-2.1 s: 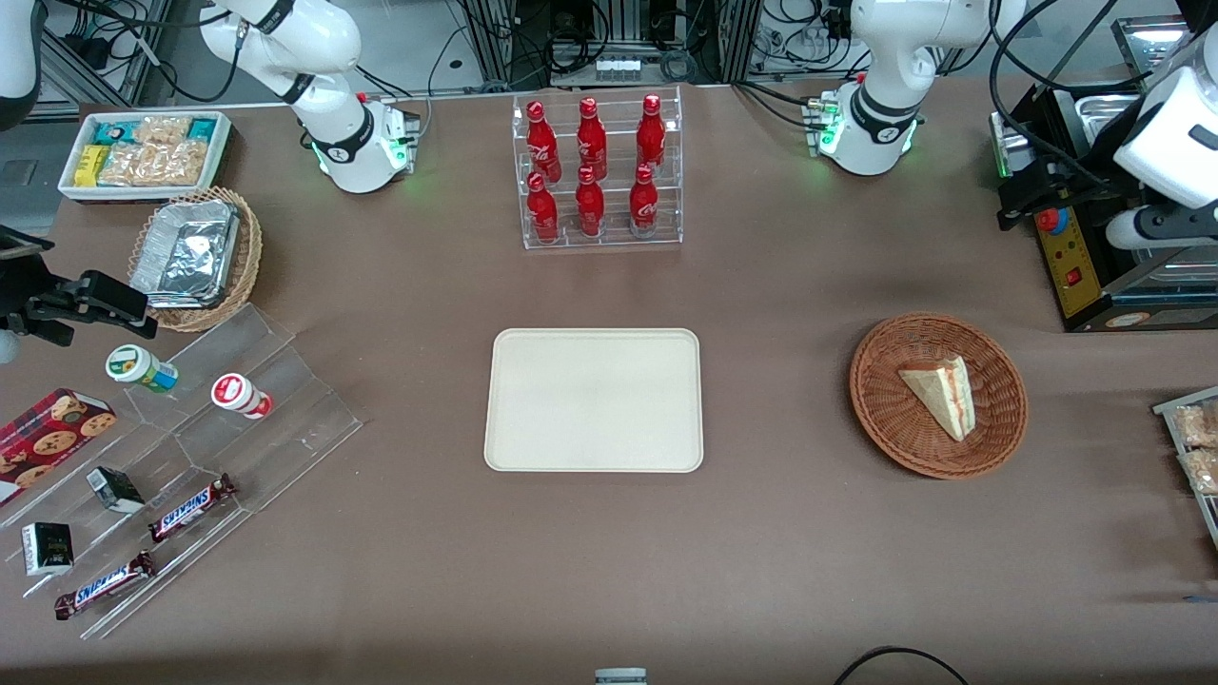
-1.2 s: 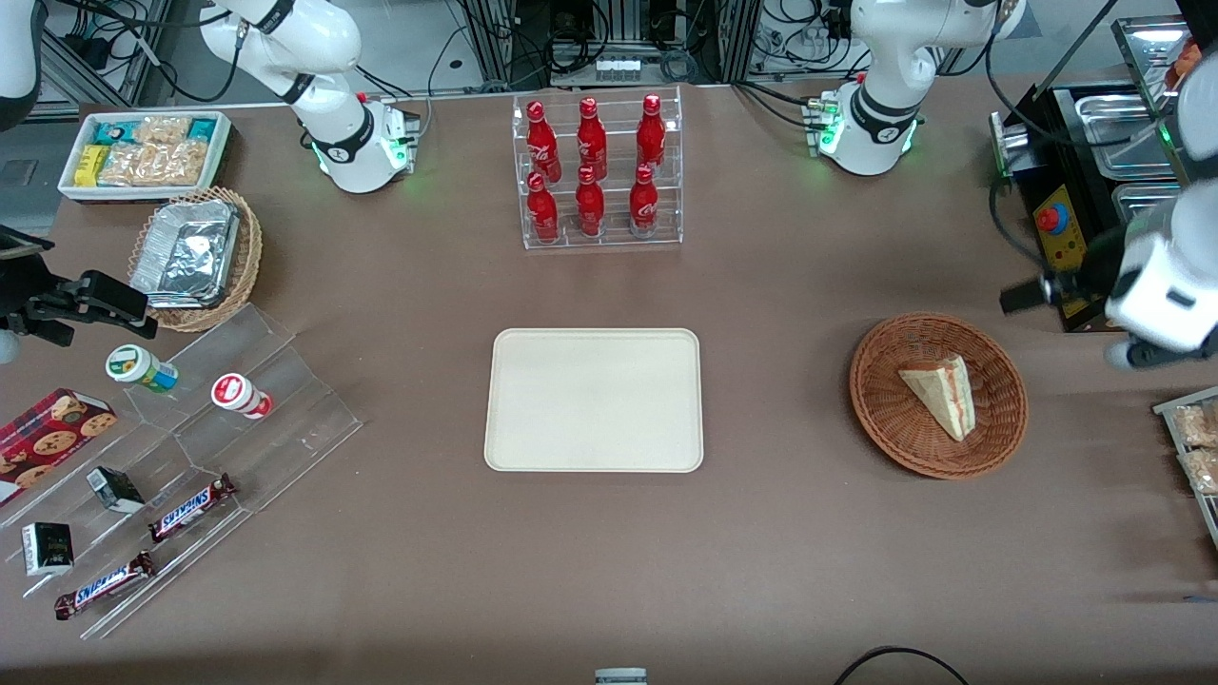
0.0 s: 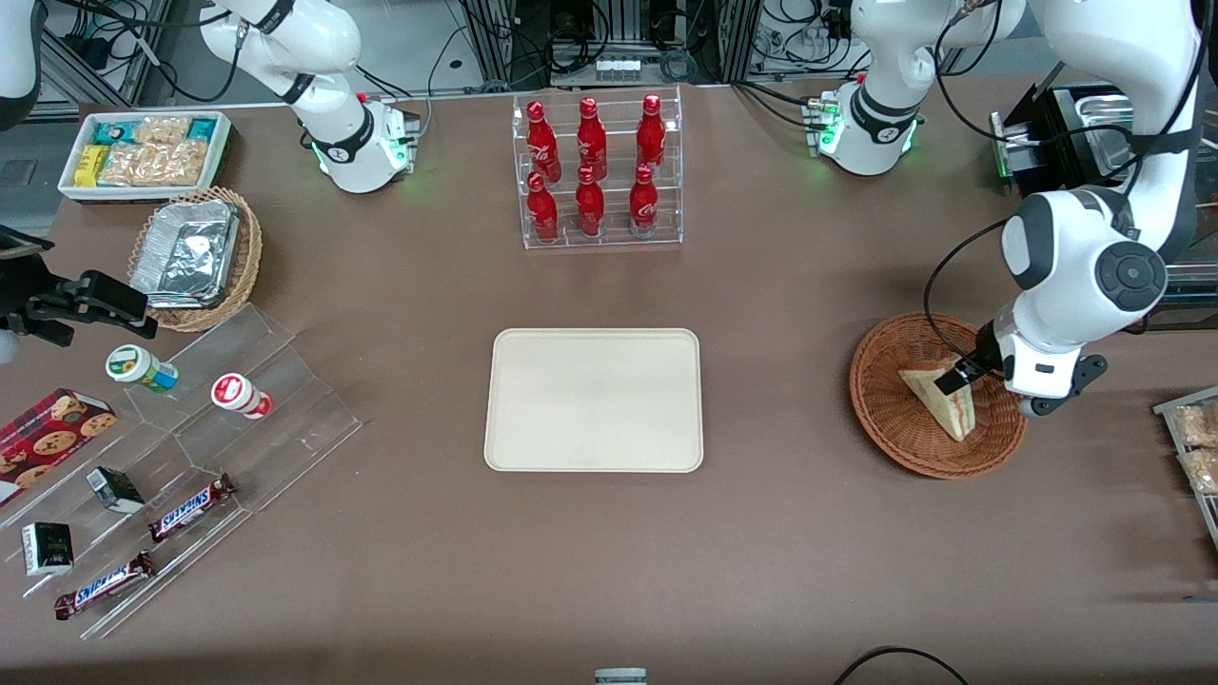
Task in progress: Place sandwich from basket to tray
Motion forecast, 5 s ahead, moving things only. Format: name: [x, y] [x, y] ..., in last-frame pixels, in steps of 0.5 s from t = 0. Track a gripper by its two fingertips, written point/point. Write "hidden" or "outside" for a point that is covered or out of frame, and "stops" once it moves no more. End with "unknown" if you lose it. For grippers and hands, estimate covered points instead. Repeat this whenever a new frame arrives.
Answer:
triangular sandwich: [944, 394] [944, 394] [944, 394] [944, 394] [950, 392] [964, 372] [974, 341] [896, 333] [803, 347] [731, 372] [665, 396]
gripper: [942, 386]/[982, 355] [934, 383]/[974, 354] [929, 380]/[970, 353] [931, 378]/[955, 361] [939, 377]/[950, 369] [970, 348]/[977, 343] [971, 311]/[980, 306] [907, 297]/[917, 292] [785, 307]/[794, 302] [732, 333]/[741, 329] [656, 359]/[665, 357]

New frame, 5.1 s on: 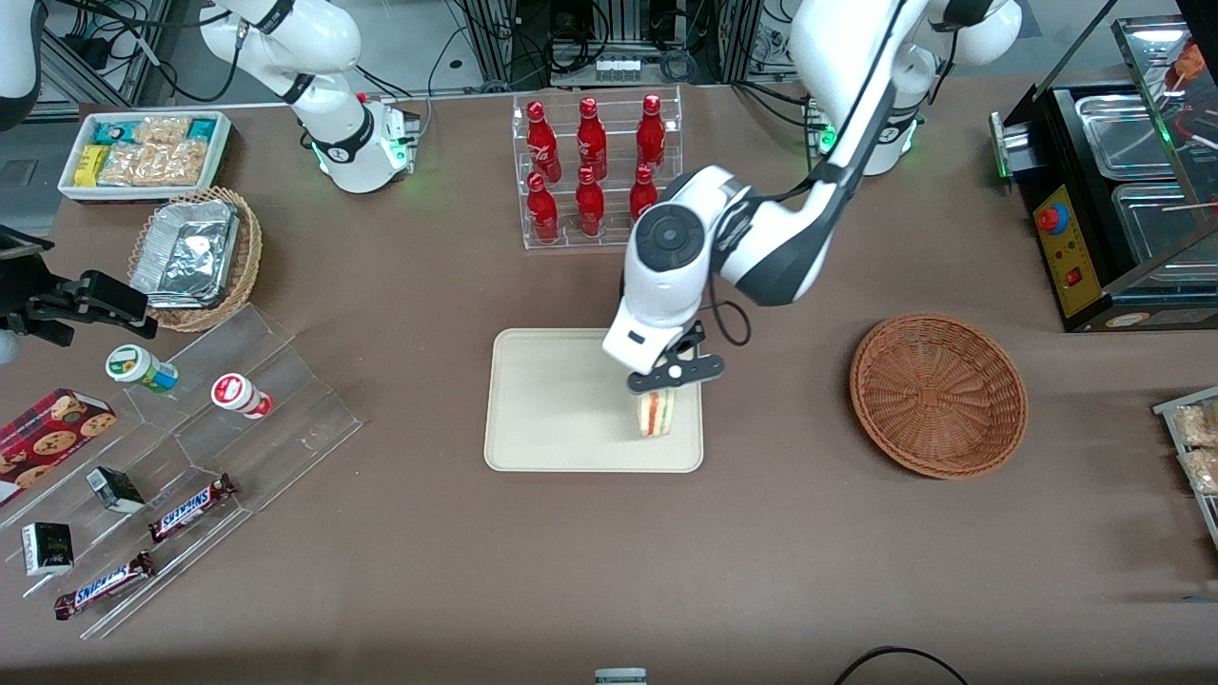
gripper: [650, 363]/[659, 361] [634, 372]/[643, 371] [635, 371]/[643, 370] [636, 369]/[644, 368] [628, 372]/[655, 369] [612, 370]/[666, 359] [622, 346]/[679, 330] [679, 298]/[745, 274] [784, 280]/[850, 245] [896, 247]/[966, 210] [1016, 228]/[1092, 204]

